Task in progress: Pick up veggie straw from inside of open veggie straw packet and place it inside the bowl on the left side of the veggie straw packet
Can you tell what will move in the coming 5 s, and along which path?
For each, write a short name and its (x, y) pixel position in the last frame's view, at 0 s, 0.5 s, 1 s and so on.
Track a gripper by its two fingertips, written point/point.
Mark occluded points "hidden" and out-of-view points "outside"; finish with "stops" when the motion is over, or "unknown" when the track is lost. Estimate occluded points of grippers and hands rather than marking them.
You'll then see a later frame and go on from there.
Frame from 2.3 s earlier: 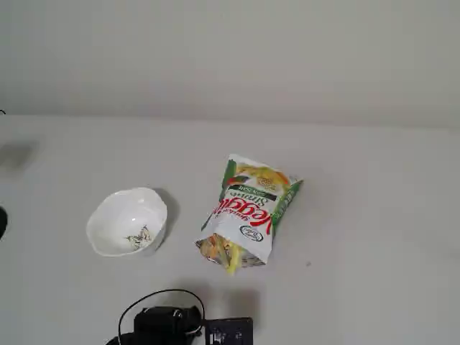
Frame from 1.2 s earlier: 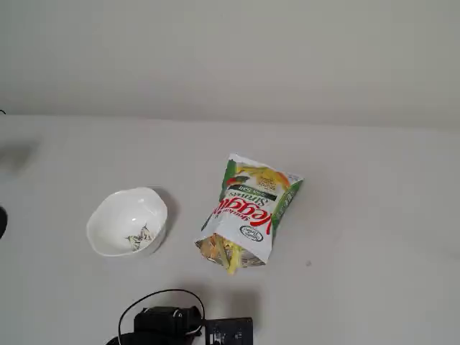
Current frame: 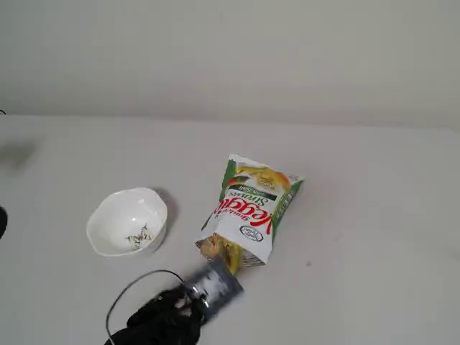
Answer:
yellow veggie straw: (234, 257) hidden hidden hidden hidden (223, 262) (167, 245) (139, 230) stops
black robot gripper: (194, 306)/(188, 299) (220, 283)/(209, 275) (241, 264)/(227, 255) (244, 262)/(233, 255) (245, 263)/(237, 257) (225, 268)/(218, 263) (169, 253)/(162, 248) (140, 235)/(131, 230) (139, 228)/(126, 222) (154, 234)/(142, 219) (169, 283)/(163, 271)

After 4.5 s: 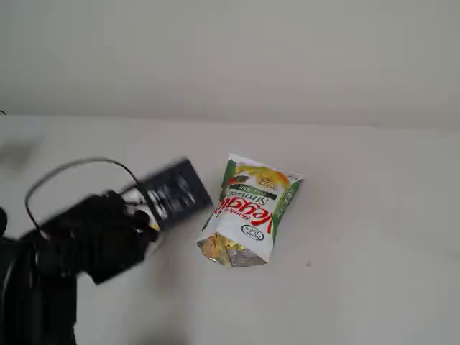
black robot gripper: (154, 234)/(142, 219) (169, 283)/(163, 271) (174, 315)/(171, 306) (173, 324)/(171, 316) stops

